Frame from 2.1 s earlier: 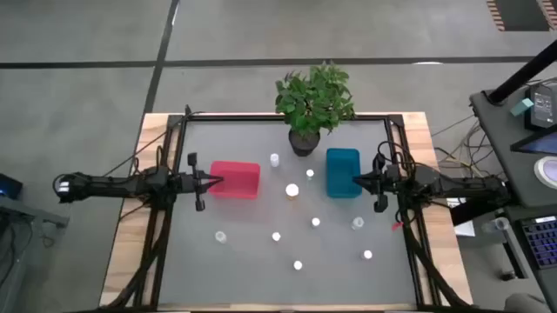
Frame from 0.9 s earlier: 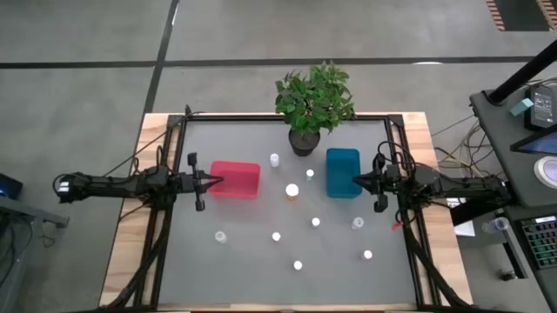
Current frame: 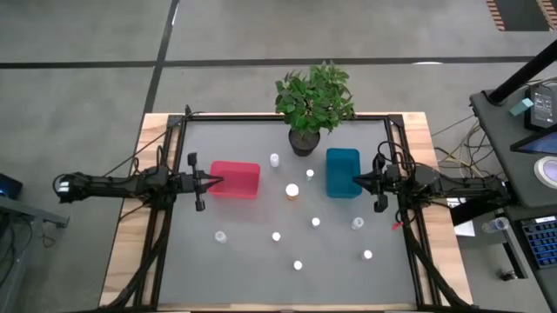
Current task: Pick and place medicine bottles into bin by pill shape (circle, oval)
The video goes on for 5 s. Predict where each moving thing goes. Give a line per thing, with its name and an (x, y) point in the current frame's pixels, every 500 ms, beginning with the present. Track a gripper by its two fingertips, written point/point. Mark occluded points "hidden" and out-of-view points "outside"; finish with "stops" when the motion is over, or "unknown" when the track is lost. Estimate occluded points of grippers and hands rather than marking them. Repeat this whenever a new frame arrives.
robot's left gripper: (225, 181)/(225, 181) (225, 181)/(225, 181) (225, 181)/(225, 181) (225, 181)/(225, 181) (225, 181)/(225, 181) (225, 181)/(225, 181) (225, 181)/(225, 181) (216, 171)/(216, 171) (214, 166)/(214, 166) (226, 163)/(226, 163) (250, 171)/(250, 171)

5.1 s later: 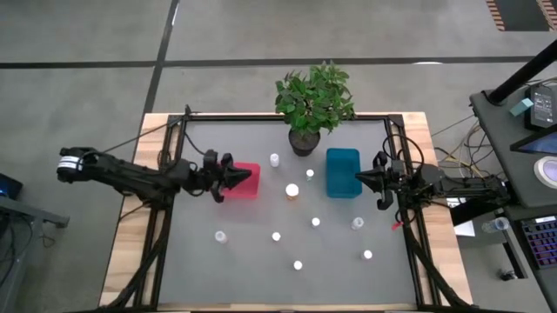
robot's left gripper: (252, 173)/(252, 173) (258, 177)/(258, 177) (262, 182)/(262, 182) (268, 176)/(268, 176) (270, 196)/(270, 196) (282, 216)/(282, 216) (268, 236)/(268, 236) (278, 255)/(278, 255) (288, 254)/(288, 254) (282, 237)/(282, 241) (277, 230)/(277, 243)
robot's right gripper: (353, 177)/(353, 177) (353, 177)/(353, 177) (353, 177)/(353, 177) (353, 177)/(353, 177) (353, 177)/(353, 177) (359, 174)/(359, 174) (363, 180)/(363, 180) stops

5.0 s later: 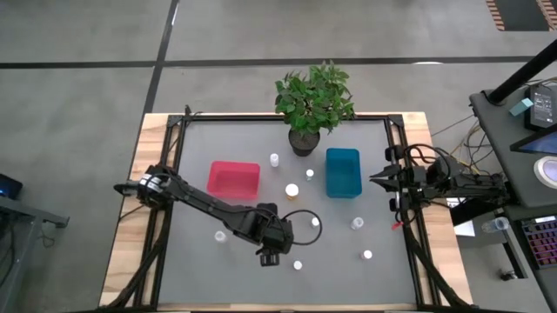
robot's left gripper: (277, 230)/(277, 243) (275, 228)/(275, 241) (276, 230)/(277, 240) (276, 232)/(276, 238) (259, 195)/(259, 201) (231, 164)/(234, 169) (223, 165)/(226, 170) stops

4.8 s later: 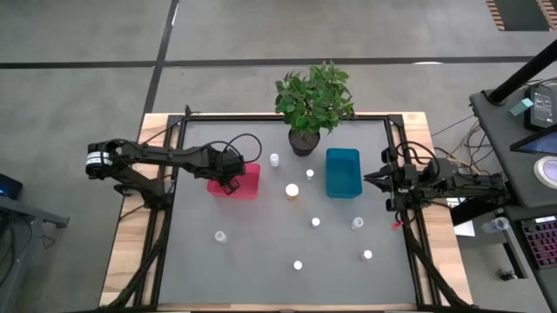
robot's left gripper: (221, 166)/(226, 173) (222, 161)/(227, 168) (250, 158)/(254, 167) (271, 174)/(273, 185) (264, 175)/(265, 186) (255, 172)/(257, 184) (247, 168)/(250, 179) (239, 165)/(241, 176) stops
robot's right gripper: (359, 179)/(359, 179) (359, 180)/(359, 180) (355, 183)/(355, 183) (350, 184)/(350, 184) (347, 181)/(347, 181) (337, 180)/(337, 180) (320, 189)/(320, 189) (303, 203)/(303, 203) (298, 198)/(298, 198) (288, 197)/(289, 197) (285, 189)/(290, 184)

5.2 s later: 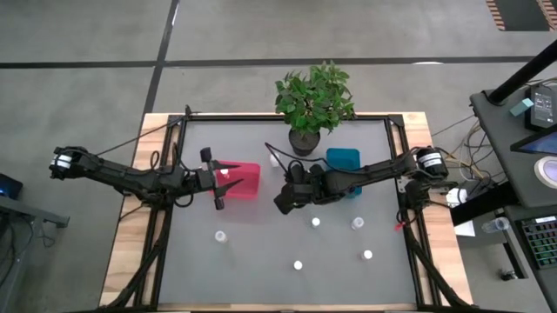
robot's right gripper: (283, 188)/(292, 181) (281, 186)/(295, 176) (283, 190)/(296, 181) (283, 190)/(296, 182) (285, 193)/(296, 186) (286, 191)/(294, 186) (295, 187)/(303, 181) (316, 172)/(325, 166) (333, 162)/(342, 157) (333, 159)/(342, 155) (331, 162)/(339, 159)

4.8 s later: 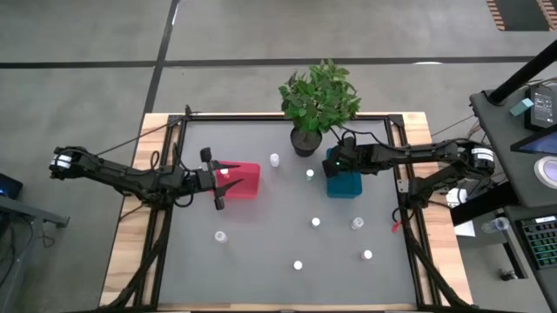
robot's left gripper: (240, 167)/(243, 178) (240, 167)/(243, 178) (240, 167)/(243, 178) (240, 167)/(243, 178) (240, 167)/(243, 178) (241, 168)/(243, 179) (249, 193)/(248, 204) (264, 208)/(264, 218) (253, 216)/(255, 226) (198, 244)/(202, 253) (198, 232)/(201, 242)
robot's right gripper: (333, 159)/(342, 156) (330, 163)/(339, 160) (330, 163)/(339, 159) (329, 162)/(339, 159) (329, 158)/(342, 154) (332, 174)/(339, 164) (325, 198)/(327, 184) (337, 198)/(338, 183) (342, 194)/(343, 179) (318, 200)/(319, 185) (296, 207)/(296, 192)

